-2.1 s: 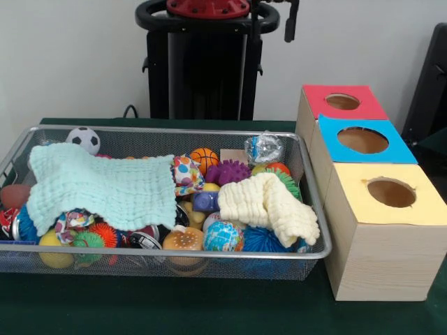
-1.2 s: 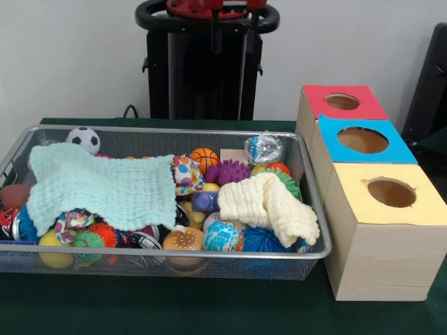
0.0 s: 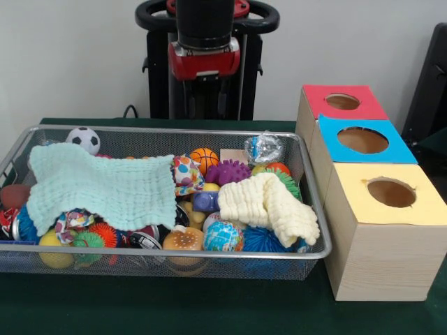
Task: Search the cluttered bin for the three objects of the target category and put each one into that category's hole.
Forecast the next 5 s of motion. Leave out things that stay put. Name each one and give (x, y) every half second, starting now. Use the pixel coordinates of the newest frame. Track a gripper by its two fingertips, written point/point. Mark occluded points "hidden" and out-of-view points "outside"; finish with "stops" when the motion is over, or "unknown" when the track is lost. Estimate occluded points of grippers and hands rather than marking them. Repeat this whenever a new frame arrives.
gripper: (216, 113)/(193, 116) (211, 137)/(188, 141) (198, 138)/(175, 142) (191, 146)/(168, 150) (201, 159)/(179, 164) (207, 163)/(186, 169) (208, 170)/(187, 175) (201, 167)/(180, 173) (193, 169)/(172, 173) (189, 177)/(168, 182) (190, 181)/(170, 186)

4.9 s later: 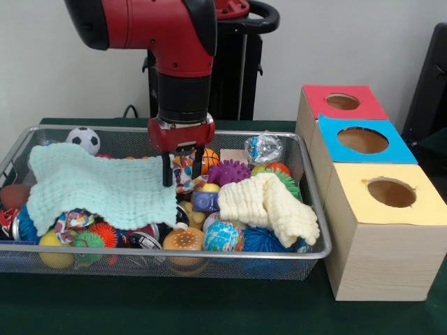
crumpled polka-dot paper: (187, 174) (185, 174) (184, 175) (186, 172) (189, 169) (193, 165) (193, 165) (193, 165) (196, 154) (200, 128) (224, 113)
mint green towel: (101, 187) (101, 186) (101, 186) (102, 186) (103, 185) (106, 184) (107, 184) (107, 184) (108, 183) (116, 174) (140, 167)
orange striped tiger plush: hidden hidden hidden hidden hidden hidden hidden hidden (192, 181) (197, 163) (223, 149)
gripper: (191, 180)/(170, 185) (186, 182)/(165, 187) (185, 184)/(164, 189) (189, 180)/(167, 185) (194, 177)/(173, 182) (200, 177)/(180, 183) (198, 179)/(180, 184) (189, 181)/(188, 182) (190, 175)/(189, 175) (194, 142)/(193, 142) (210, 126)/(209, 126)

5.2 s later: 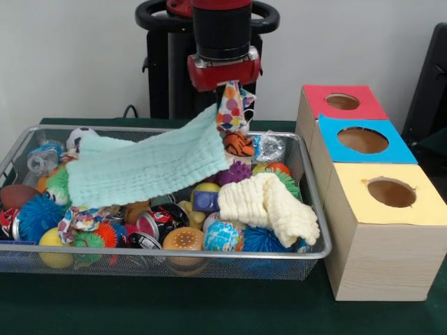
crumpled polka-dot paper: (234, 107) (262, 100) (275, 96) (274, 96) (279, 125) (284, 138) (287, 142) stops
mint green towel: (150, 164) (188, 164) (208, 163) (208, 164) (208, 170) stops
orange striped tiger plush: (235, 144) (262, 138) (276, 134) (275, 136) (283, 164) hidden hidden hidden hidden hidden hidden
gripper: (228, 123)/(227, 123) (263, 113)/(262, 113) (270, 111)/(268, 111) (268, 113)/(266, 113) (274, 112)/(259, 115) (278, 111)/(254, 116) (279, 111)/(255, 116) (289, 121)/(265, 127) (294, 123)/(271, 129) (296, 118)/(275, 125) (305, 123)/(284, 130)

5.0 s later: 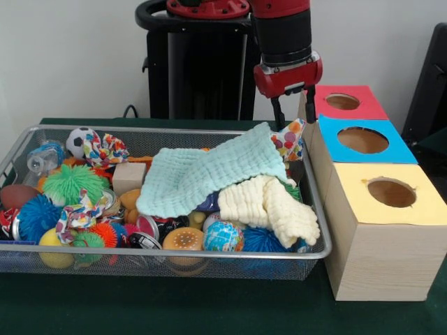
crumpled polka-dot paper: (287, 142) (287, 142) (287, 142) (287, 142) (286, 143) (288, 142) (288, 143) (291, 142) (292, 141) (291, 139) (293, 129)
gripper: (304, 121)/(283, 129) (307, 123)/(285, 131) (305, 124)/(284, 131) (306, 127)/(285, 133) (299, 130)/(278, 135) (297, 133)/(275, 137) (292, 137)/(269, 141) (303, 141)/(280, 146) (305, 143)/(302, 144) (305, 143)/(305, 143) (306, 132)/(306, 132)

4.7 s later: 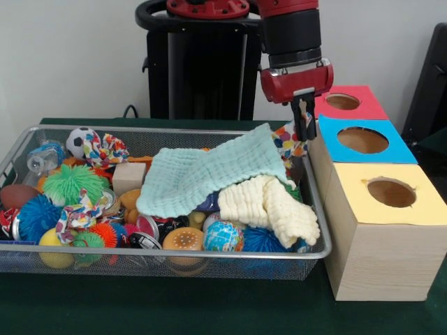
crumpled polka-dot paper: (291, 138) (294, 123) (312, 119) (333, 114) (359, 109) (399, 101) (427, 88) (436, 93) (434, 107) (431, 115) (433, 120)
gripper: (306, 139)/(306, 139) (315, 119)/(315, 119) (334, 114)/(334, 114) (365, 109)/(365, 109) (391, 102)/(391, 102) (435, 84)/(435, 84) outside outside outside outside outside

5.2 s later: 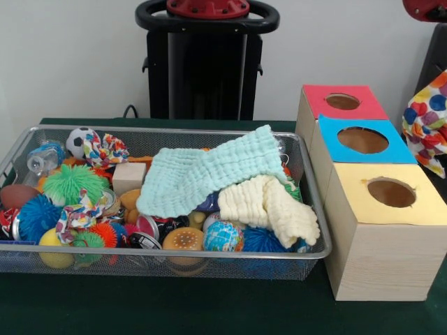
crumpled polka-dot paper: (434, 122) (420, 123) (404, 126) (400, 140) (378, 157) (346, 168) (339, 168) (342, 167) (362, 162) (369, 161) (369, 160)
gripper: outside outside outside (440, 109)/(440, 109) (413, 130)/(413, 130) (372, 151)/(372, 151) (356, 152)/(356, 152) (365, 148)/(365, 148) (393, 139)/(393, 139) (402, 138)/(402, 138) (399, 137)/(399, 137)

